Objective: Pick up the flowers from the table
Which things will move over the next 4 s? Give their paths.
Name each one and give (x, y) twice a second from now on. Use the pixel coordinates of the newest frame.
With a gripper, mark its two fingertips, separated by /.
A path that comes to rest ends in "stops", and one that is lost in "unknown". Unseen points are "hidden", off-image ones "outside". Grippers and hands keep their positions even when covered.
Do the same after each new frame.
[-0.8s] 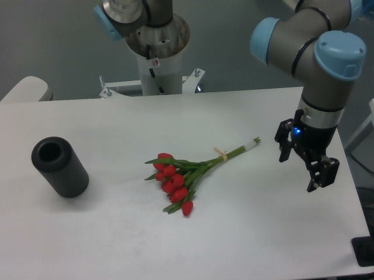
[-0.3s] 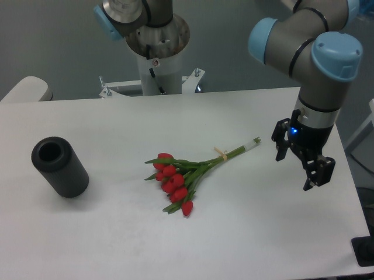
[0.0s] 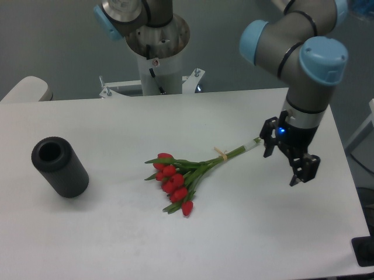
red tulip bouquet: (190, 174) (190, 174) (190, 174) (190, 174) (190, 174) (192, 178) (182, 201) (144, 200) (106, 198)
gripper: (291, 183)/(267, 157) (258, 173)/(233, 150) (228, 166)/(207, 146) (209, 171)/(187, 152) (206, 175)/(190, 160) (207, 175)/(200, 169) (200, 198)/(193, 191) (155, 213)/(148, 205) (118, 205)/(110, 195)

